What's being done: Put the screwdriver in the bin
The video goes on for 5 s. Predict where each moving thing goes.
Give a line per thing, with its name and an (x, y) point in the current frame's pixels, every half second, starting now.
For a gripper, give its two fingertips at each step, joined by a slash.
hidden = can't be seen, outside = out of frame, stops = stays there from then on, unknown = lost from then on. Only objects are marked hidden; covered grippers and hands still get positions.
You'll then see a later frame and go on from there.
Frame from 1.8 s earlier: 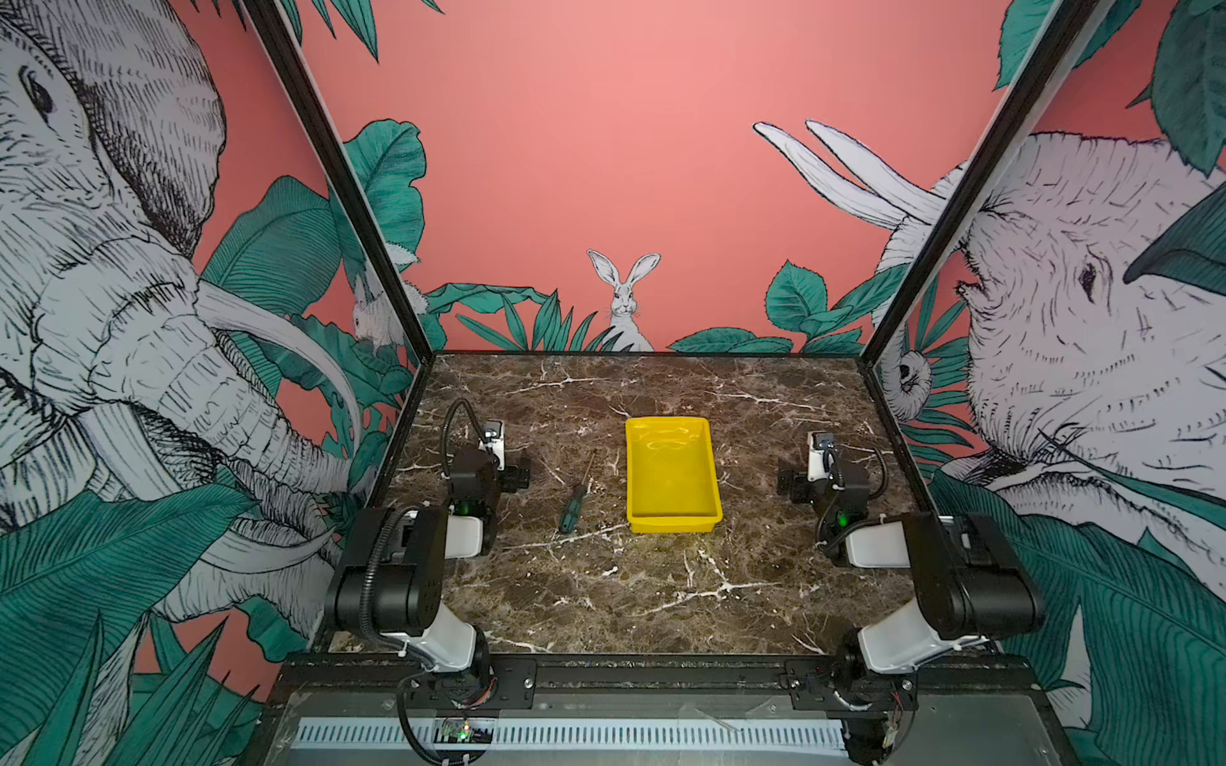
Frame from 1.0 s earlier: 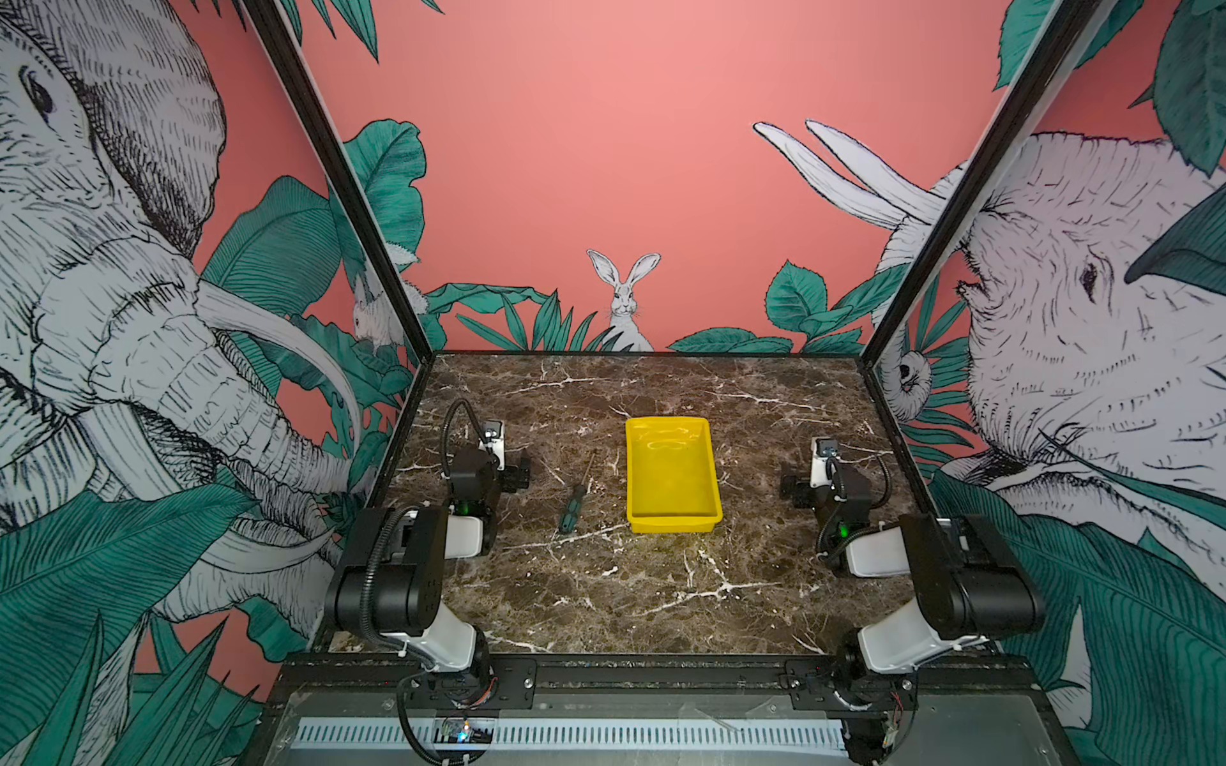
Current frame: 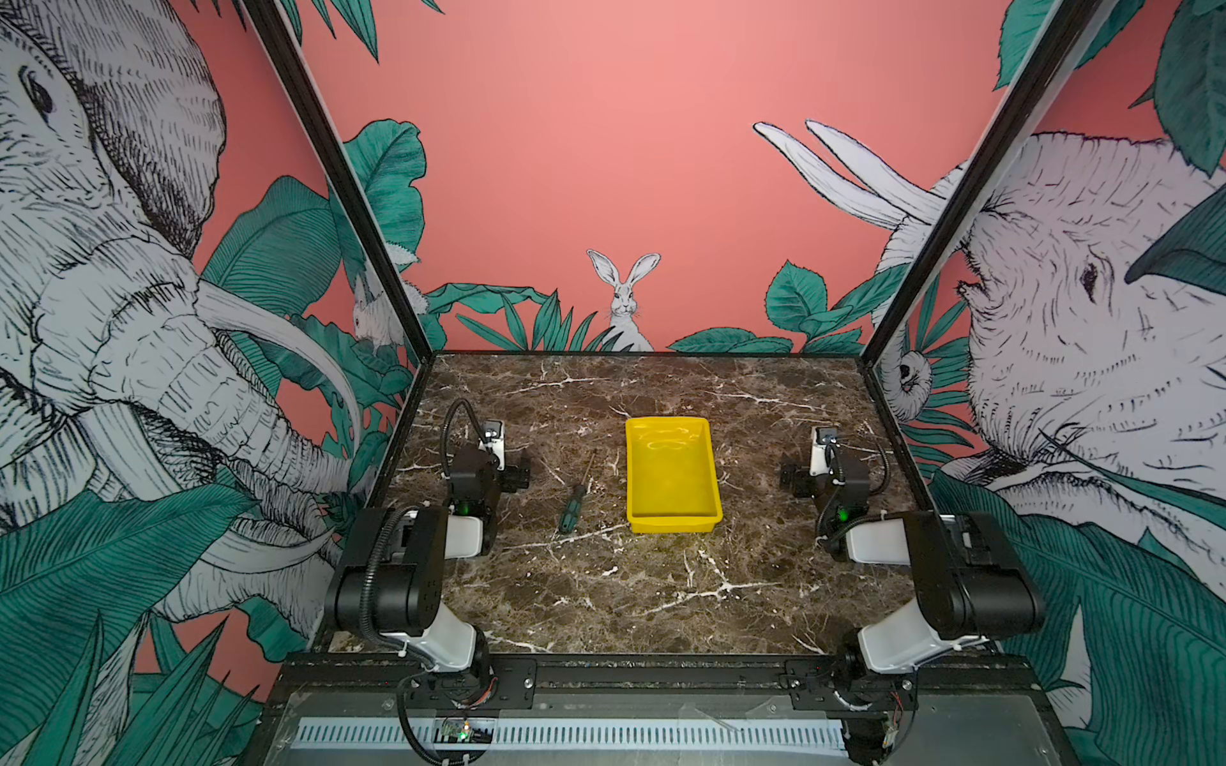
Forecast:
left gripper: (487, 439)/(500, 439) (469, 410)/(484, 410) (496, 422)/(516, 425) (536, 471)/(562, 476) (555, 499)/(580, 504) (564, 506)/(582, 509) (565, 501)/(576, 504) (569, 481)/(580, 485) (602, 473)/(613, 476) (655, 491)/(667, 495) (659, 494)/(670, 498)
right gripper: (818, 442)/(831, 442) (825, 425)/(838, 425) (832, 419)/(846, 419) (826, 442)/(839, 442) (820, 462)/(833, 462) stops

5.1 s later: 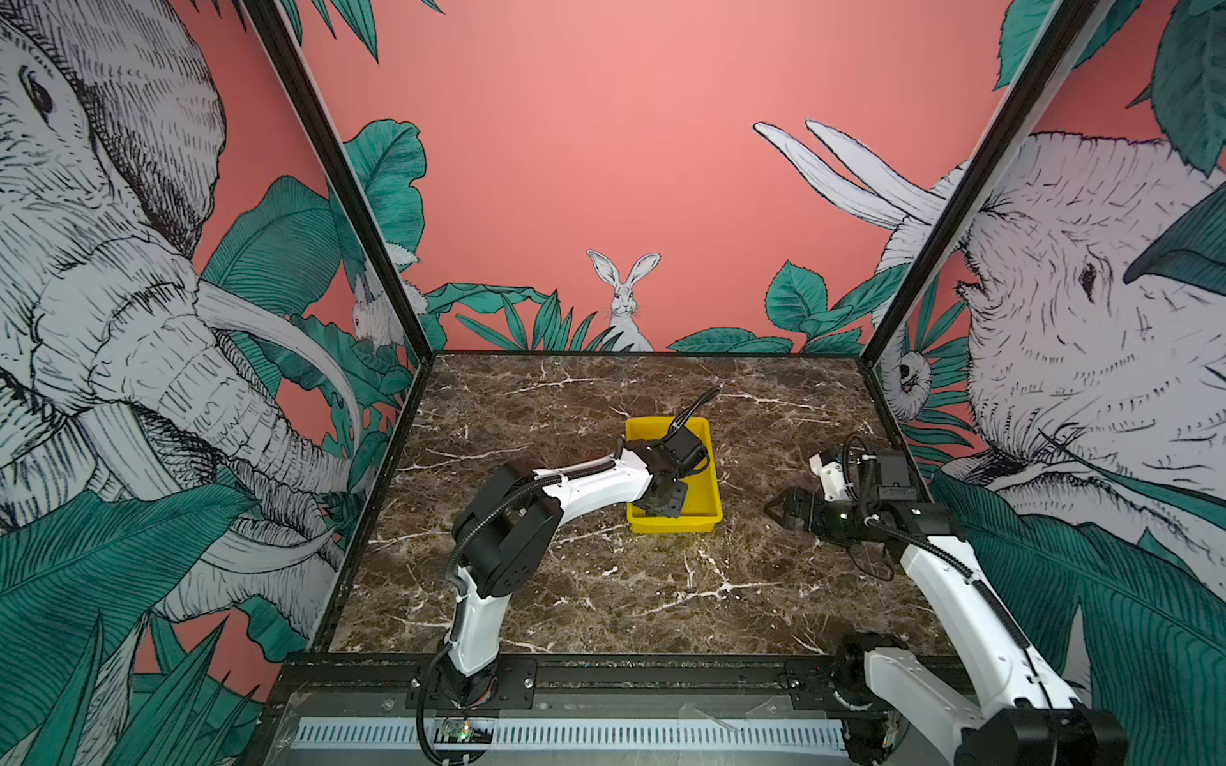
left gripper: (659, 494)/(670, 498) (655, 494)/(675, 499) (658, 480)/(681, 487) (586, 420)/(610, 427) (524, 404)/(547, 407) (501, 440)/(519, 442) (500, 451)/(516, 453) (503, 455)/(517, 457) (492, 445)/(505, 446) stops
right gripper: (820, 469)/(833, 469) (820, 469)/(833, 469) (820, 469)/(833, 469) (840, 438)/(853, 438) (857, 414)/(870, 414) (864, 414)/(877, 414) (841, 434)/(854, 434) (832, 442)/(846, 442) (825, 444)/(838, 444) stops

